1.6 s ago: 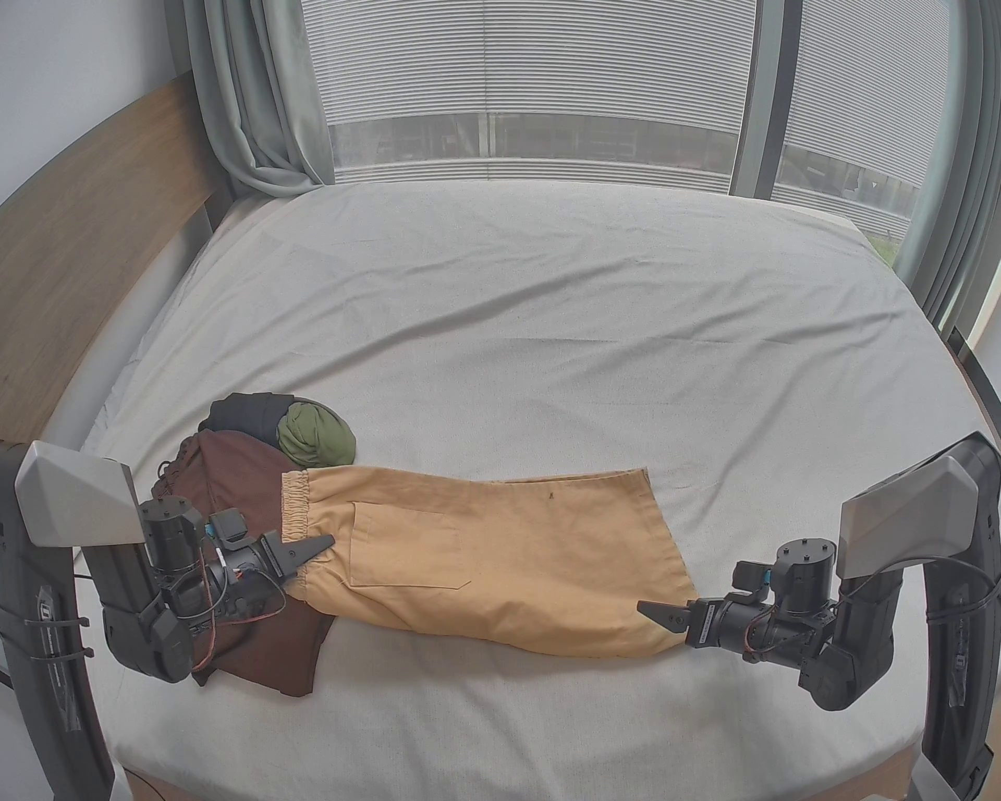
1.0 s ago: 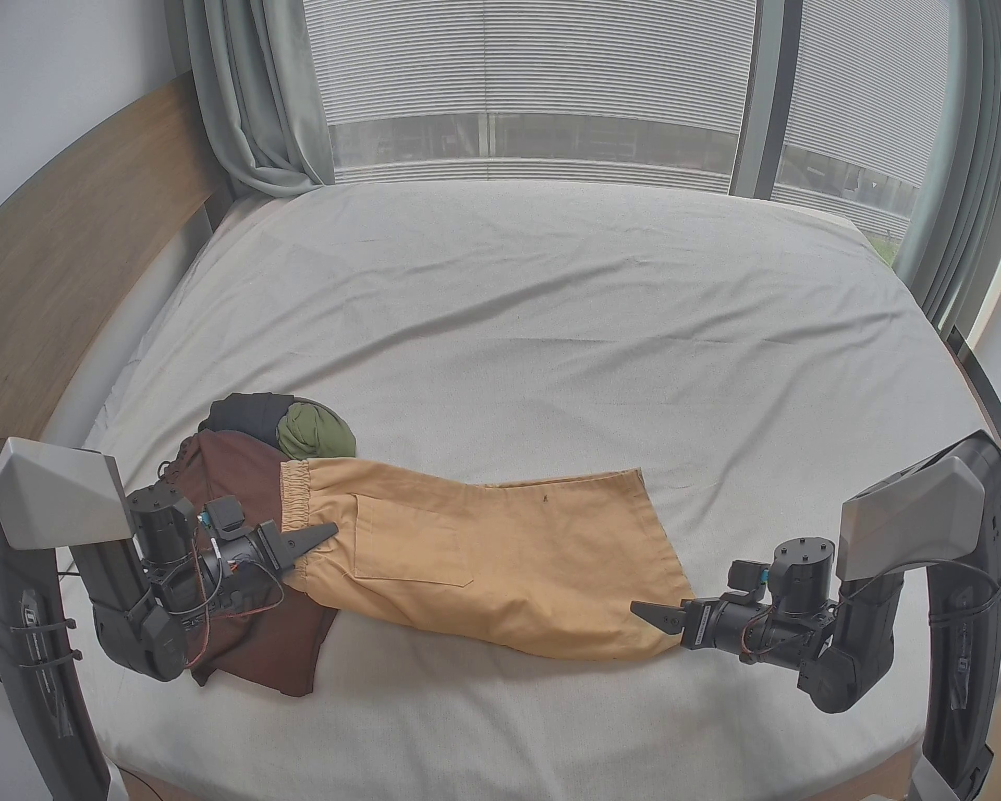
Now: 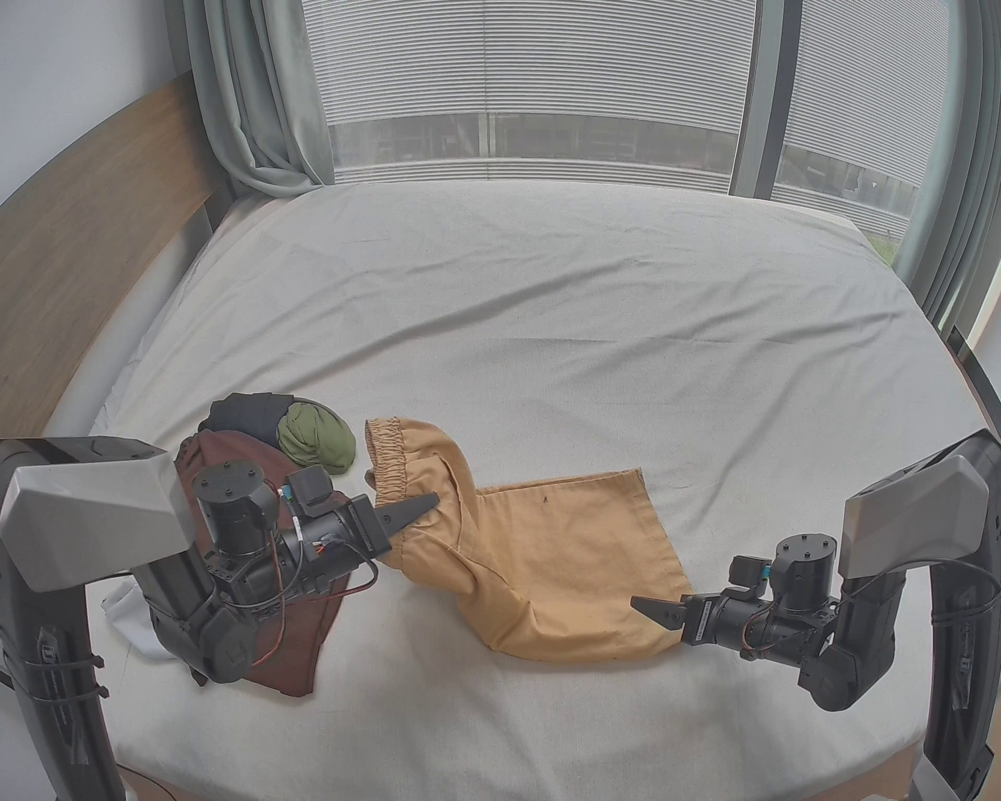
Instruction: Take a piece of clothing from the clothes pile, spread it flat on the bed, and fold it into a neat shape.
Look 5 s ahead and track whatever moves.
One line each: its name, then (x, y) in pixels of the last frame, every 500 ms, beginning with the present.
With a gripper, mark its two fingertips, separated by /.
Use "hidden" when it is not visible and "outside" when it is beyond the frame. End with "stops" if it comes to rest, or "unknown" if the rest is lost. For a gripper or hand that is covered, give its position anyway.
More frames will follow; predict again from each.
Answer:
tan shorts: (533, 551) (558, 550) (576, 552) (585, 557) (588, 564) (589, 566) (593, 566) stops
robot's left gripper: (428, 499)/(433, 497) (481, 489)/(486, 486) (546, 499)/(551, 497) (583, 520)/(588, 517) (592, 530)/(597, 528) (574, 536)/(613, 519) (554, 537)/(597, 524) (506, 517)/(547, 500) (414, 519)/(452, 511) (386, 522)/(424, 516) (386, 529)/(424, 522)
robot's right gripper: (635, 597)/(684, 594) (644, 574)/(691, 576) (656, 542)/(703, 550) (660, 533)/(706, 542) (663, 528)/(708, 538) (662, 529)/(707, 539) (661, 531)/(706, 540) (657, 501)/(703, 510) (636, 498)/(682, 507) (629, 505)/(660, 511) (671, 509)/(674, 510)

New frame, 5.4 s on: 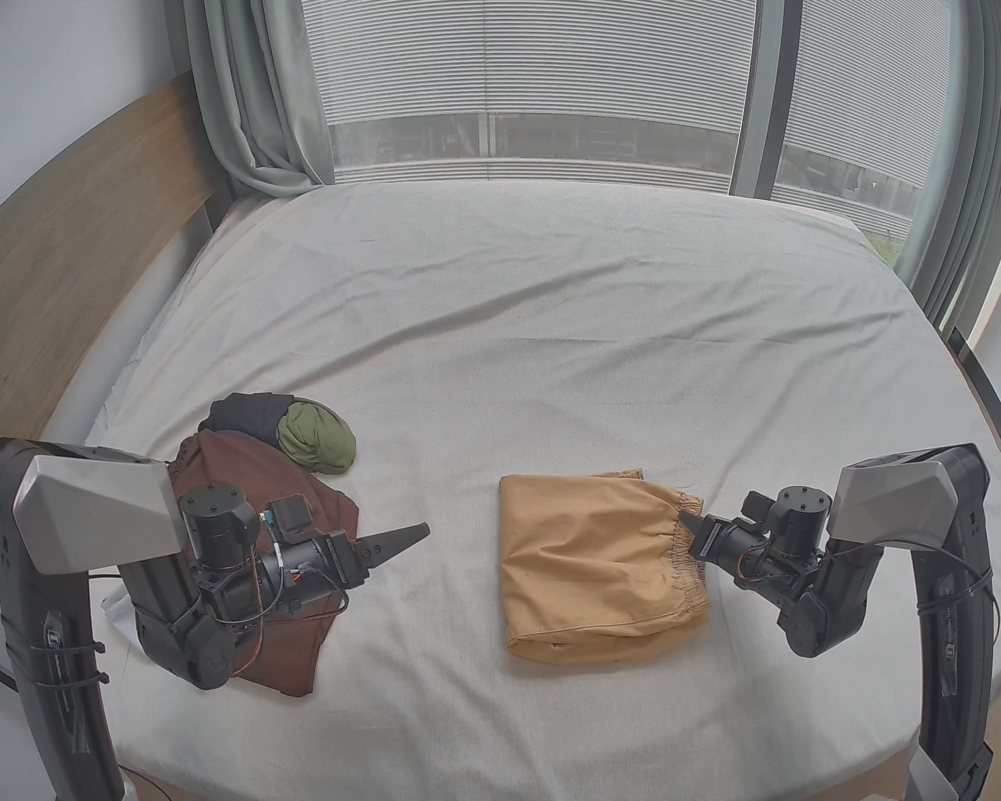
tan shorts: (599, 566) (599, 566) (599, 566) (599, 566) (599, 566) (599, 566) (590, 558) (586, 544) (590, 522) (589, 504) (589, 473)
robot's right gripper: (684, 511)/(687, 511) (670, 513)/(715, 523) (682, 578)/(731, 585) (655, 601)/(703, 611) (642, 597)/(688, 611) (653, 602)/(663, 605) (644, 599)/(652, 602) (630, 517)/(638, 520) (631, 483)/(639, 487) (628, 460)/(635, 465) (623, 429)/(630, 433)

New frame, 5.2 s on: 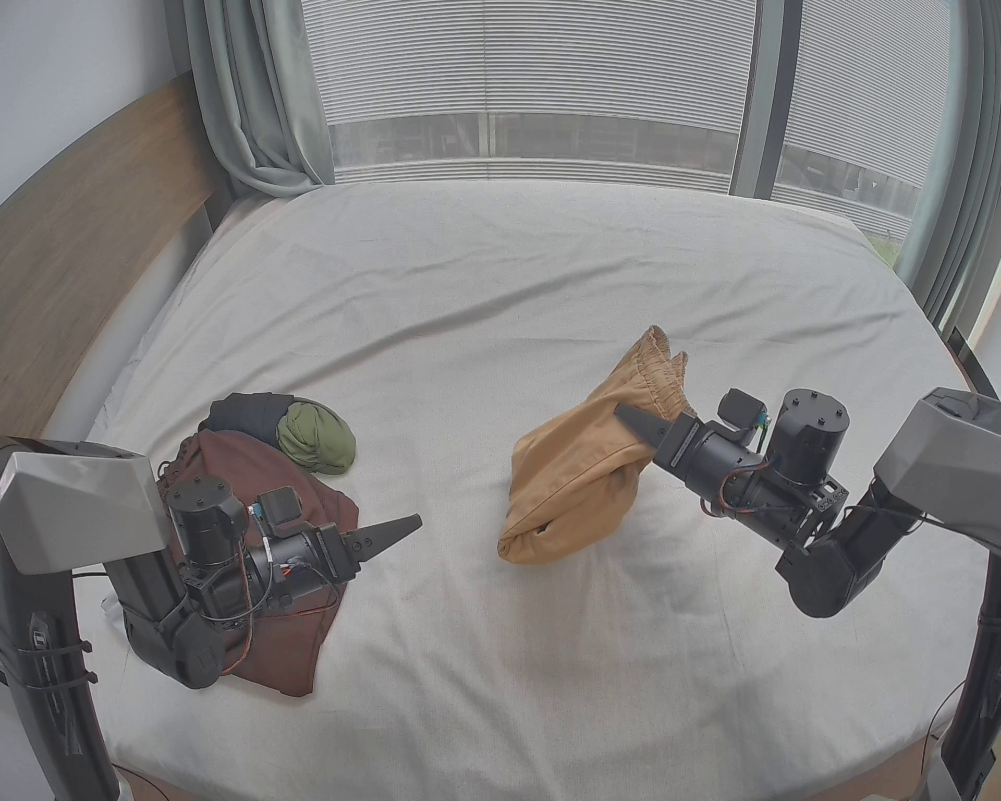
tan shorts: (590, 457) (582, 407) (569, 383) (560, 382) (560, 409) (568, 449) (581, 457) (585, 460) stops
robot's right gripper: (622, 405)/(629, 410) (613, 352)/(620, 358) (598, 333)/(605, 339) (584, 318)/(592, 324) (589, 369)/(597, 375) (617, 442)/(625, 447) (617, 452)/(642, 467) (615, 512)/(664, 529) (565, 495)/(621, 508) (586, 427)/(634, 449) (600, 469)/(646, 489)

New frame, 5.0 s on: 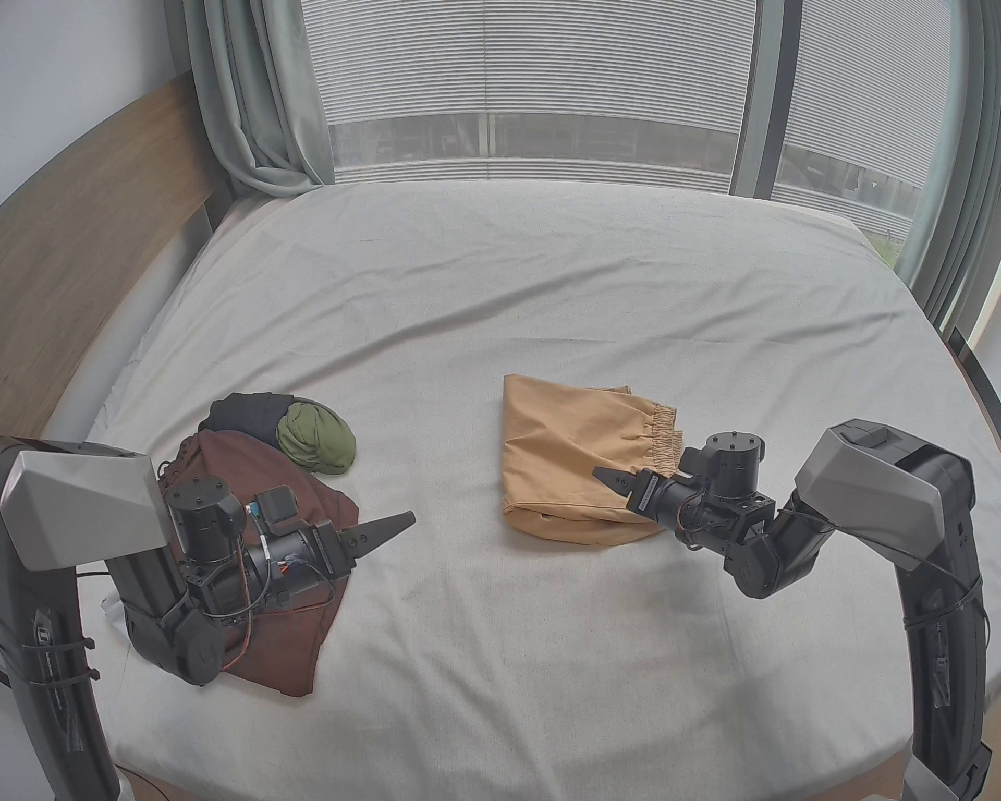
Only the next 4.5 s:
robot's left gripper: (372, 525)/(410, 517) (358, 480)/(392, 476) (288, 481)/(316, 532) (210, 517)/(259, 610) (170, 596)/(223, 705) (154, 714)/outside (78, 679)/(159, 765) (46, 662)/(122, 719) stops
robot's right gripper: (600, 469)/(646, 489) (618, 435)/(671, 450) (710, 504)/(771, 488) (834, 503)/(885, 483) (949, 526)/(984, 504) (953, 657)/(989, 605) (967, 643)/outside (960, 653)/outside (968, 644)/outside (949, 665)/(999, 624)

